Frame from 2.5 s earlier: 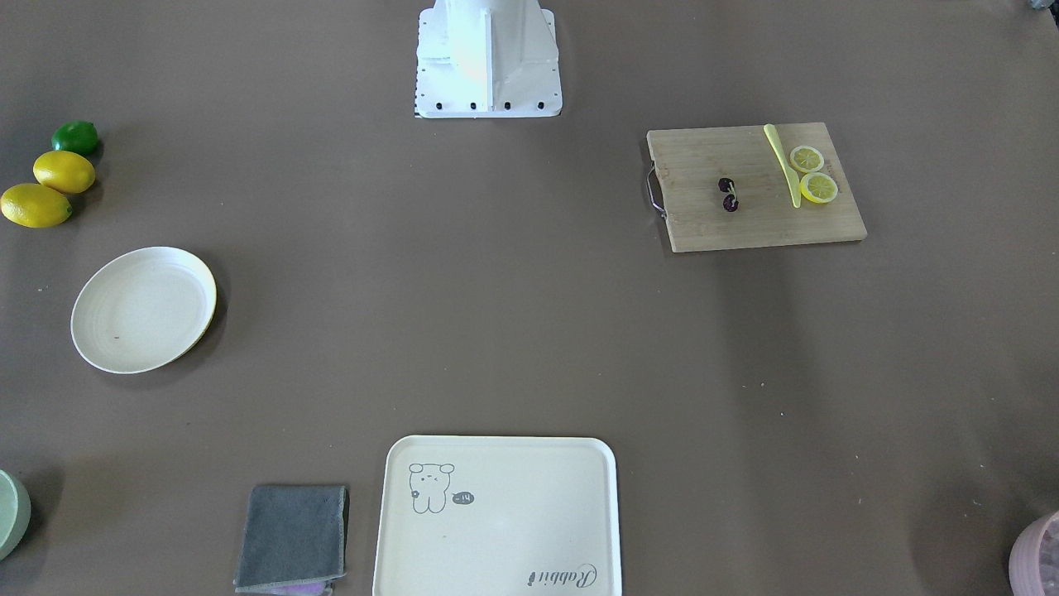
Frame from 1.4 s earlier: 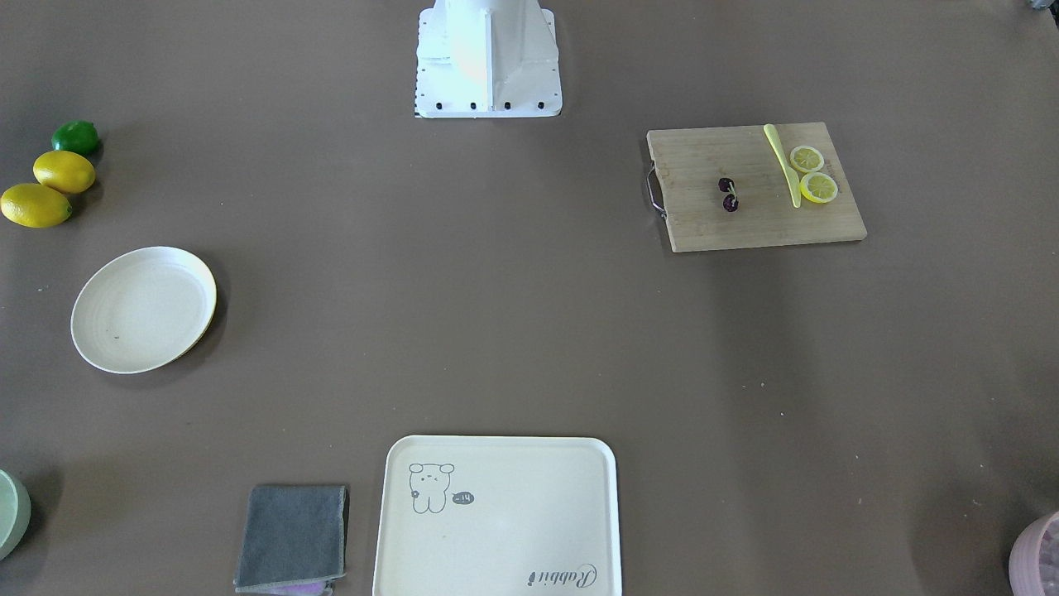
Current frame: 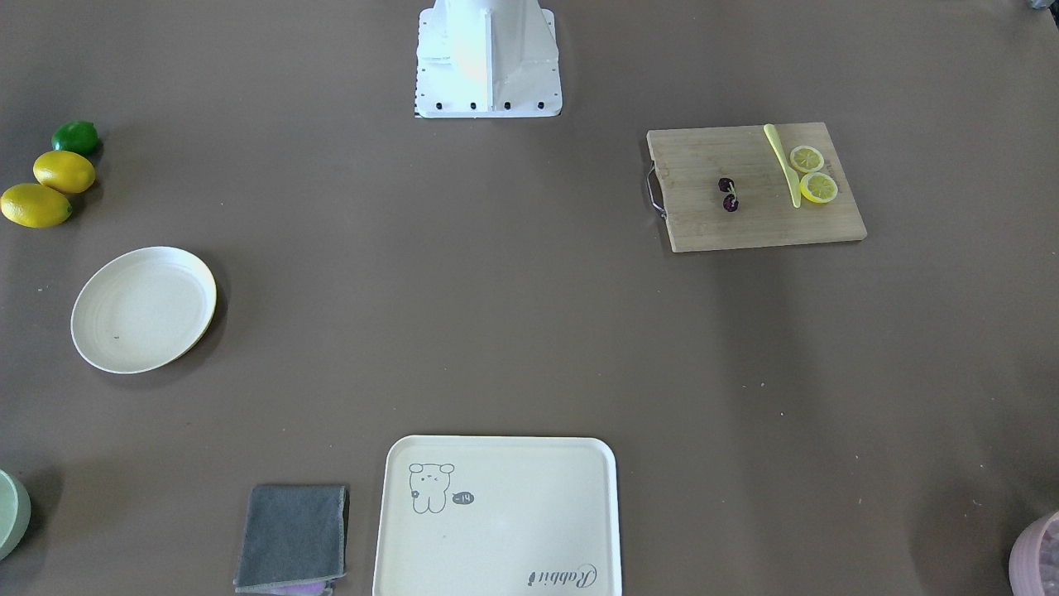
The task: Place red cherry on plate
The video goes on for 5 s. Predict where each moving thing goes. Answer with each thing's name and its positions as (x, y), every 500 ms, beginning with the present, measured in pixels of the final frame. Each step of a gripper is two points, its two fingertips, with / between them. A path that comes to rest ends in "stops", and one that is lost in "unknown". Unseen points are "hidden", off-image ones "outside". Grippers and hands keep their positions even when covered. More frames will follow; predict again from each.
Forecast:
white round plate: (144, 310) (144, 310) (144, 310) (144, 310) (144, 310) (144, 310) (144, 310) (144, 310) (151, 311) (160, 312) (255, 303)
robot's right gripper: outside outside outside outside outside (17, 307)/outside (78, 317)/(18, 329) (106, 313)/(50, 325) (93, 323)/(84, 325) (100, 325)/(98, 326) (190, 314)/(188, 315)

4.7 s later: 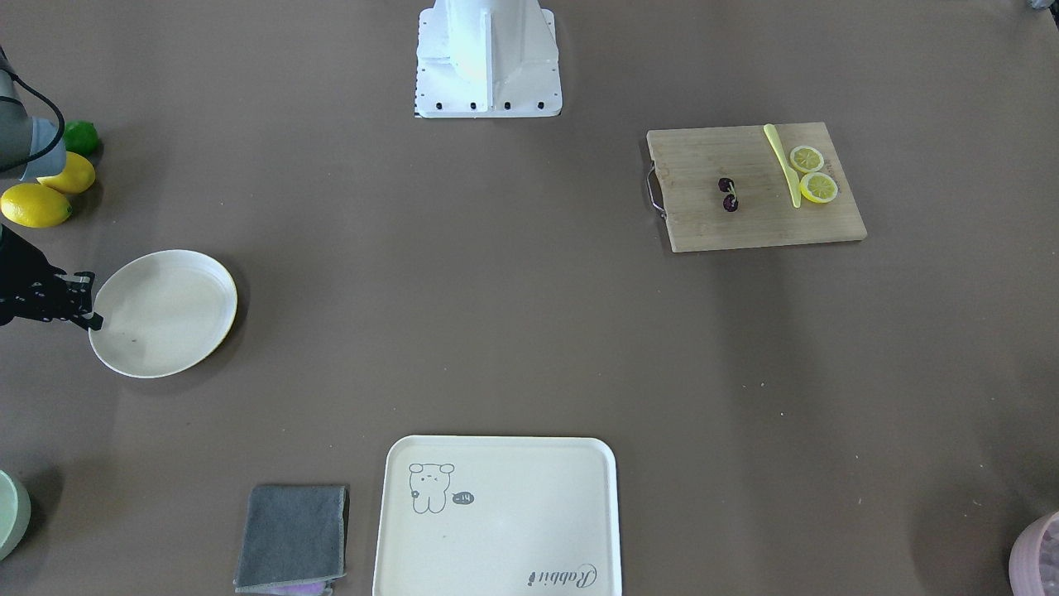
white round plate: (162, 313) (298, 299) (433, 285) (498, 276) (501, 271) stops
robot's left gripper: outside outside outside outside outside outside (1015, 255)/(952, 249) (867, 215)/(808, 215) (779, 192)/(725, 195) (757, 188)/(708, 192) (757, 194)/(715, 198)
robot's right gripper: (110, 321)/(108, 321) (258, 312)/(256, 313) (408, 293)/(406, 294) (443, 271)/(440, 272) (447, 267)/(429, 269) (439, 271)/(384, 274) (352, 304)/(289, 306) (265, 322)/(198, 327) (250, 324)/(182, 329) stops

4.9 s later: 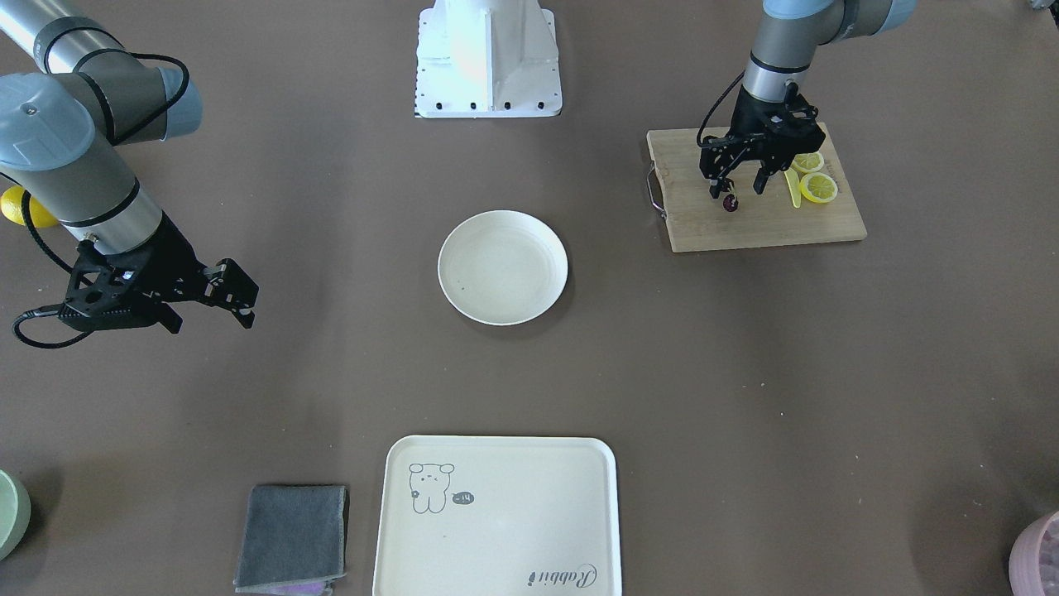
pair of dark red cherries: (728, 194) (728, 194) (713, 196) (688, 200) (663, 204) (617, 221) (558, 248) (508, 270) stops
robot's left gripper: (757, 194)/(714, 197) (752, 194)/(717, 197) (738, 194)/(728, 195) (735, 189)/(734, 189) (705, 198)/(704, 198) (609, 212)/(607, 212) (547, 253)/(545, 253) (508, 267)/(507, 268) (510, 262)/(501, 262) (549, 254)/(497, 255) (747, 278)/(669, 266)
robot's right gripper: (249, 323)/(182, 329) (248, 324)/(181, 329) (246, 324)/(179, 329) (244, 320)/(177, 326) (239, 315)/(171, 320) (236, 316)/(168, 321) (233, 318)/(166, 322) (229, 320)/(162, 324) (218, 326)/(150, 330) (191, 336)/(122, 337) (60, 370)/outside

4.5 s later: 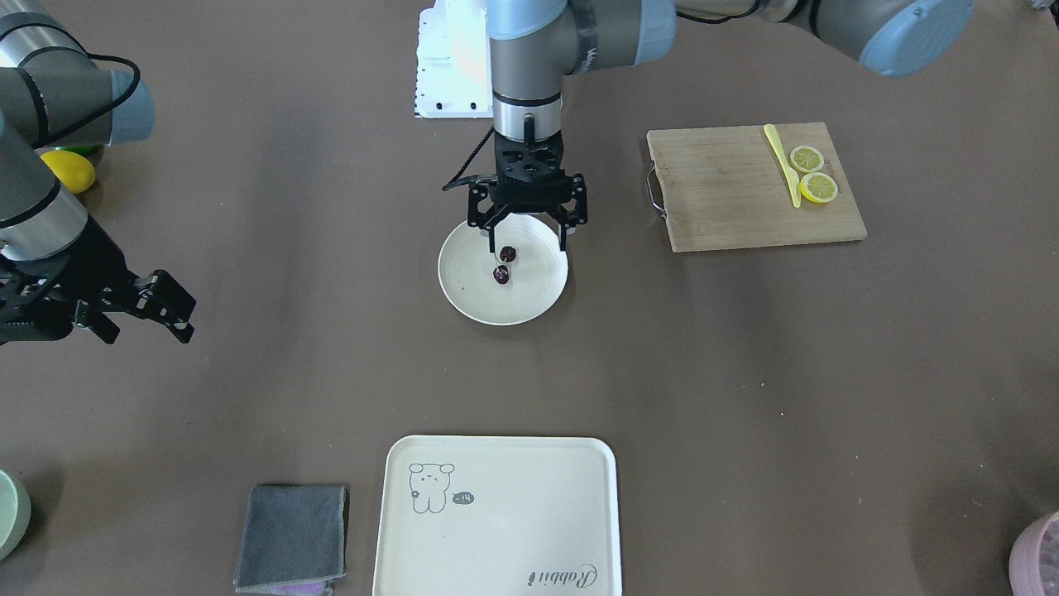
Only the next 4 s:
robot's left gripper: (556, 254)/(501, 255) (758, 279)/(679, 268) (1008, 327)/(915, 320) outside outside outside stops
robot's right gripper: (188, 337)/(118, 338) (53, 371)/outside outside outside outside outside outside outside outside

